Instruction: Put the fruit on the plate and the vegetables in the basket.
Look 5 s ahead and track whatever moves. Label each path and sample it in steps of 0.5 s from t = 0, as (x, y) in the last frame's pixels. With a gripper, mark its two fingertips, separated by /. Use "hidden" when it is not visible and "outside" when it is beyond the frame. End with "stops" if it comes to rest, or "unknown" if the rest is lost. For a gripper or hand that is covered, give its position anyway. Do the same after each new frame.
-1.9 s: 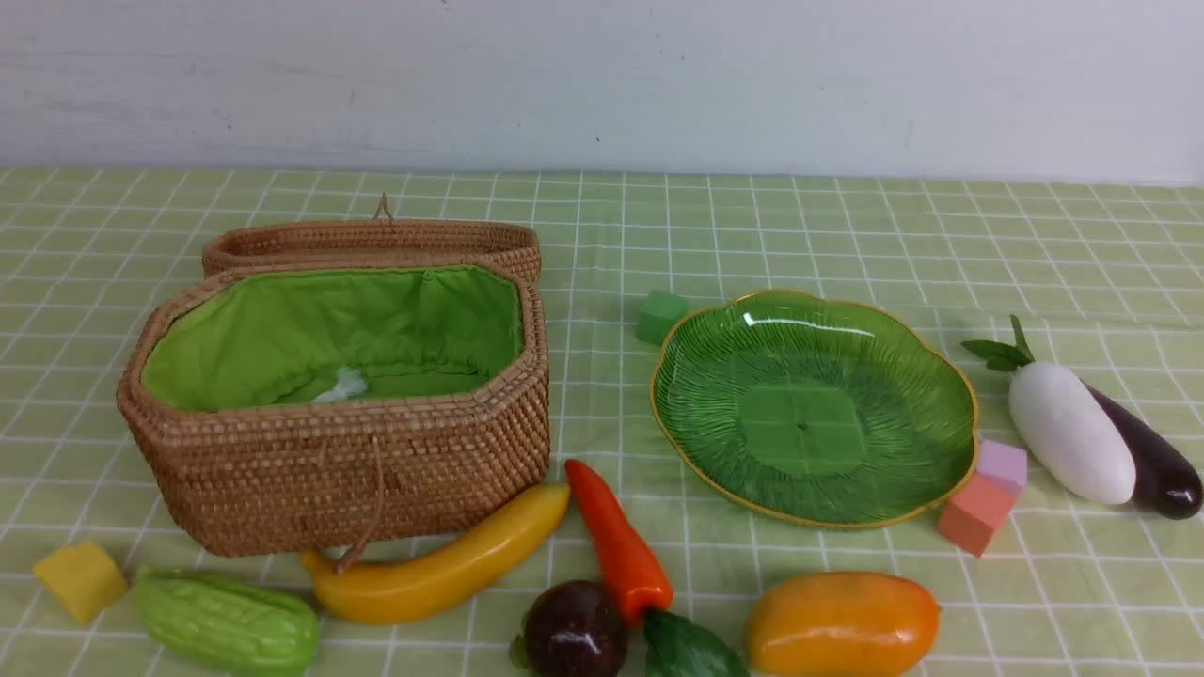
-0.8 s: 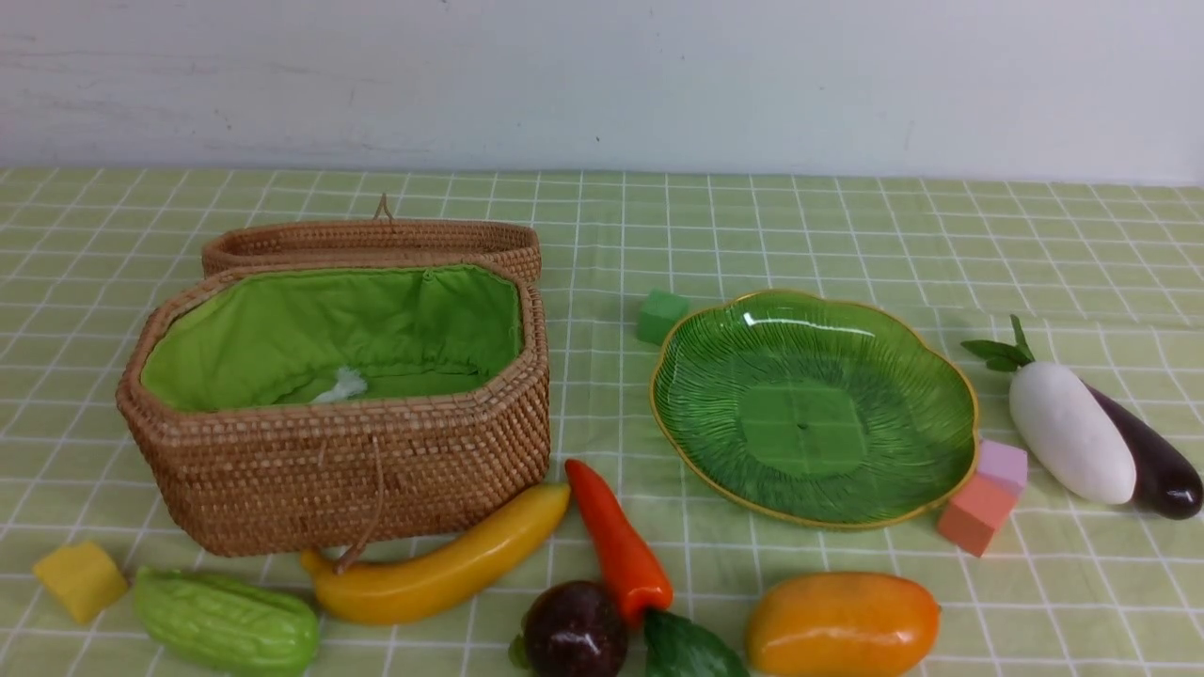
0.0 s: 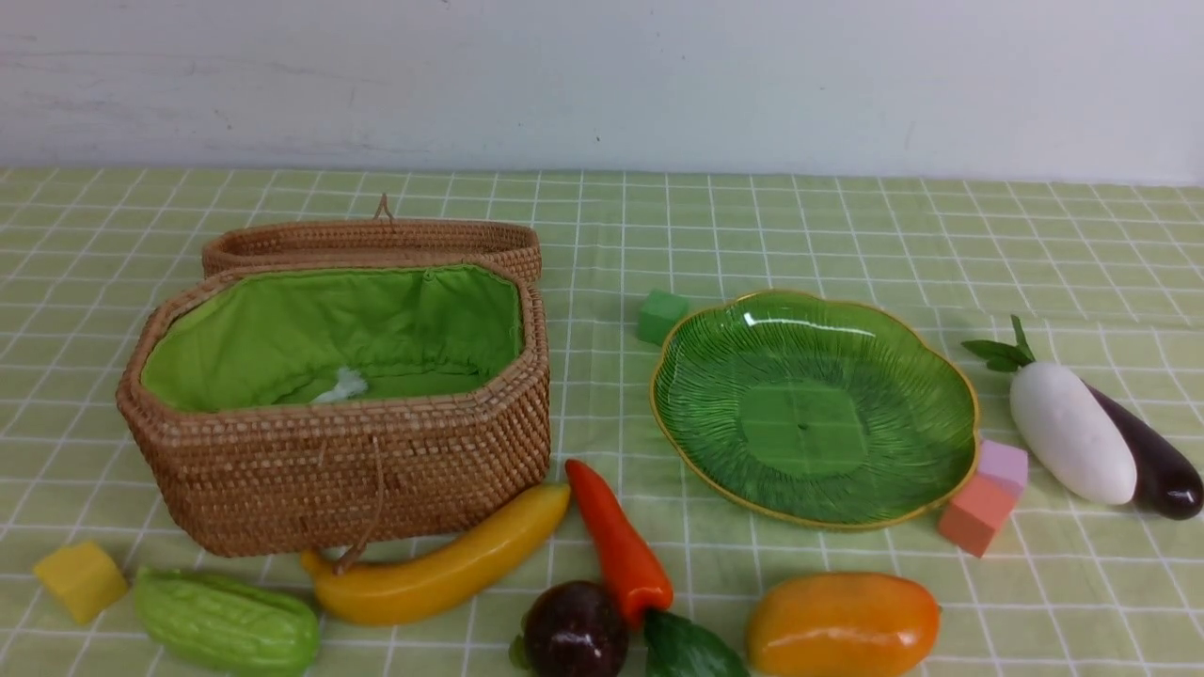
white radish with green leaves: (1065, 423) (1065, 423) (1065, 423) (1065, 423) (1066, 424) (1066, 425) (952, 241) (793, 86) (572, 237) (352, 387) (349, 397)
purple eggplant: (1134, 449) (1134, 449) (1134, 449) (1134, 449) (1137, 450) (1140, 451) (1106, 449) (1073, 448) stops
robot's right gripper: outside outside outside (1113, 364)/(1182, 368) (1047, 426)/(1134, 422) (1023, 453)/(1097, 451) (1037, 357)/(1105, 357) (643, 36)/(703, 32) (345, 307)/(396, 258) (359, 285)/(430, 220) (930, 120)/(1021, 115)

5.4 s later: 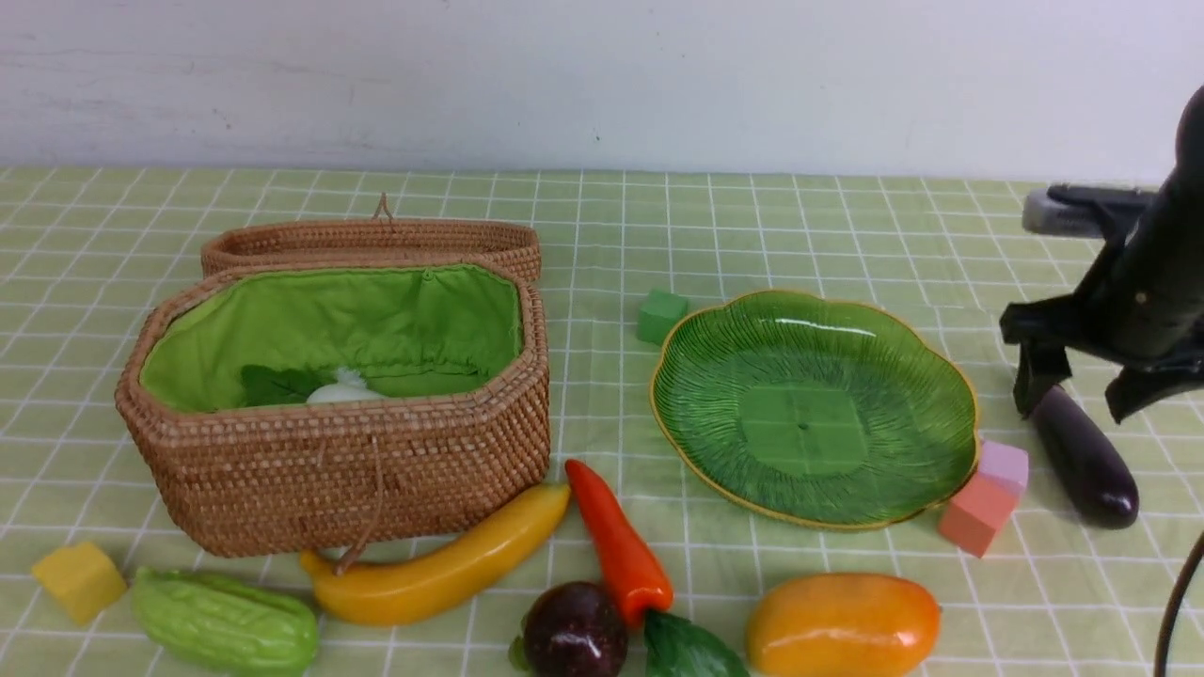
purple eggplant: (1080, 449) (1075, 451) (889, 202) (578, 98) (337, 291) (369, 372) (380, 374) stops
dark purple mangosteen: (574, 632) (574, 632) (574, 632) (574, 632) (574, 632) (574, 632) (574, 632) (574, 633) (576, 611) (630, 468) (835, 331)
robot's right gripper: (1024, 396)/(1112, 400) (1020, 456)/(1096, 452) (1026, 195)/(1082, 200) (416, 71)/(463, 45) (313, 266)/(361, 225) (508, 169)/(574, 114) (563, 471)/(617, 393) (539, 667)/(592, 584) (545, 675)/(595, 599) (591, 465)/(649, 396) (810, 335)/(877, 319)

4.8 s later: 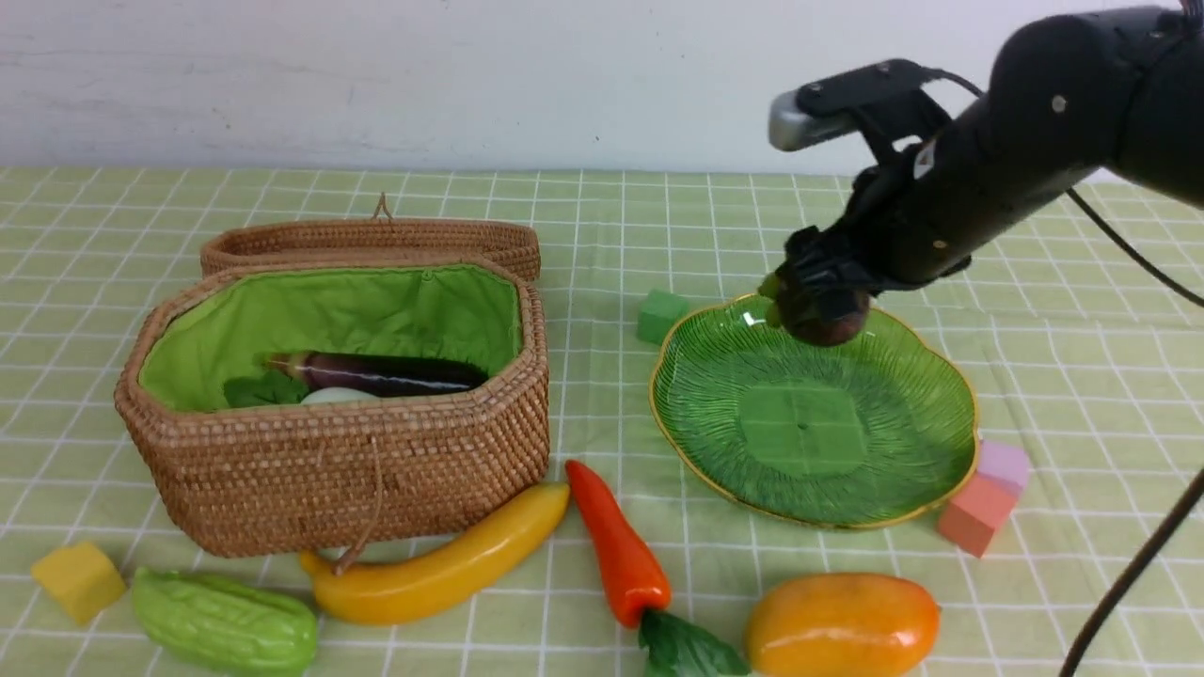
dark purple mangosteen: (822, 305) (840, 374) (837, 449) (839, 476) stops
orange mango: (843, 624) (843, 624) (843, 624) (843, 624) (843, 624) (847, 630) (862, 609) (843, 322) (840, 351) (837, 363) (848, 357)
robot's right gripper: (789, 309)/(858, 281) (813, 354)/(875, 326) (816, 369)/(874, 327) (850, 543)/(876, 480) (853, 654)/(862, 563) outside/(849, 593) (853, 667)/(858, 579) (814, 353)/(864, 290) (805, 390)/(857, 340) (805, 388)/(863, 333) (795, 357)/(865, 319)

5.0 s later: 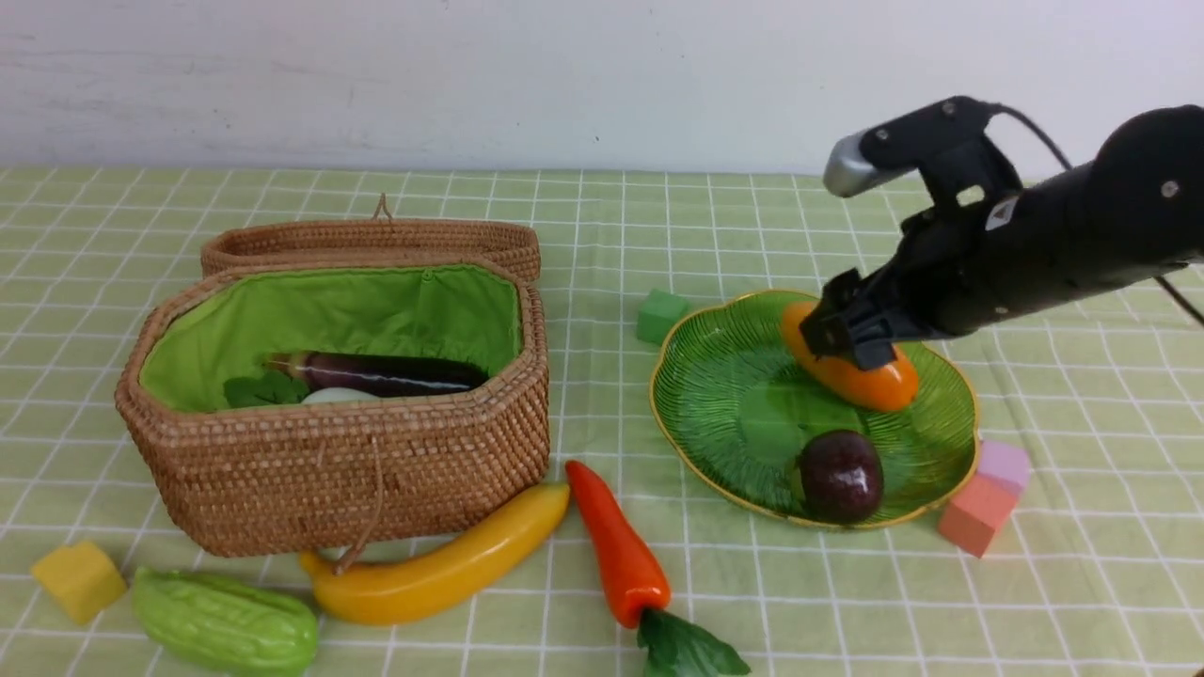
orange mango: (850, 355) (813, 376) stops
orange carrot with green leaves: (636, 570) (636, 570) (638, 570) (651, 552) (578, 348) (490, 260) (447, 315) (403, 369) (391, 384) stops
yellow banana: (440, 570) (440, 570) (437, 572) (419, 585) stops
robot's right gripper: (810, 336)/(882, 297) (631, 542)/(692, 488) (578, 565)/(638, 518) (610, 584)/(649, 548) (558, 325)/(607, 295) (350, 292)/(394, 266) (342, 332)/(411, 297) (622, 207)/(660, 161) (1026, 363)/(1026, 363) (1138, 605)/(1139, 604) outside

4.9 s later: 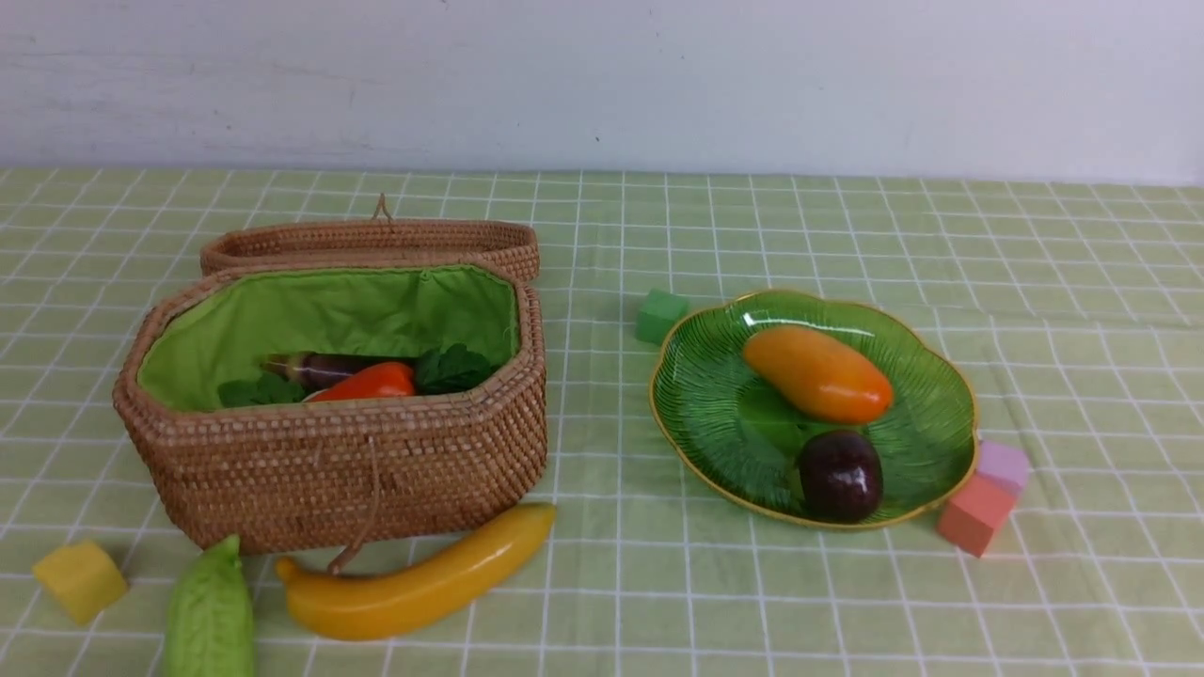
green bitter gourd: (211, 622) (211, 622) (211, 622) (211, 622) (211, 622) (211, 622) (211, 622) (211, 622) (211, 622) (211, 622) (181, 630)
robot's left gripper: outside outside outside outside outside outside outside outside (23, 576)/(126, 543) (121, 644)/(235, 627) (146, 675)/(228, 663)

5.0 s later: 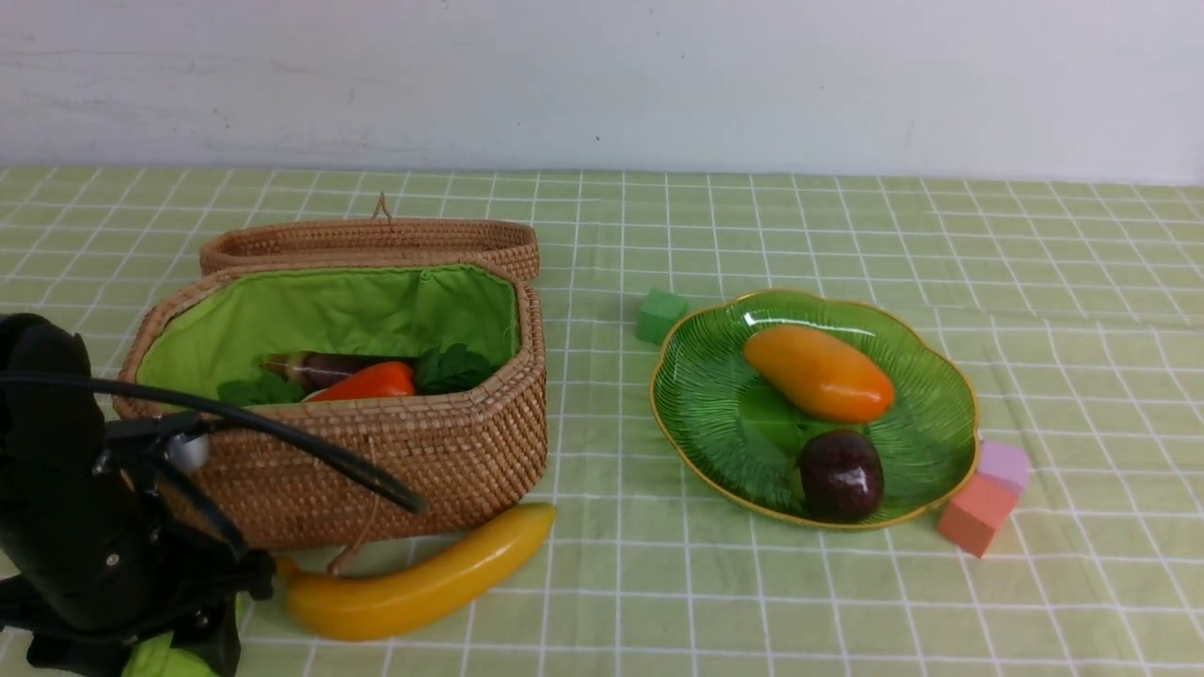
orange mango: (818, 374) (818, 374) (818, 374) (818, 374) (818, 374) (818, 374) (818, 374) (818, 374) (818, 374) (823, 368) (839, 344)
green bitter gourd: (181, 630) (166, 359) (193, 280) (254, 369) hidden hidden hidden hidden (258, 369) stops
yellow banana: (419, 585) (419, 585) (419, 585) (419, 585) (419, 585) (419, 585) (421, 596) (505, 561) (673, 424) (773, 326) (816, 412)
robot's left gripper: (146, 675)/(228, 663) (43, 448)/(139, 442) (219, 302)/(291, 285) (216, 316)/(320, 279) (400, 533)/(455, 604) (428, 546)/(453, 628) (437, 575)/(464, 649) (434, 624)/(452, 665) (758, 289)/(799, 295) (768, 307)/(812, 290) (678, 260)/(753, 267)

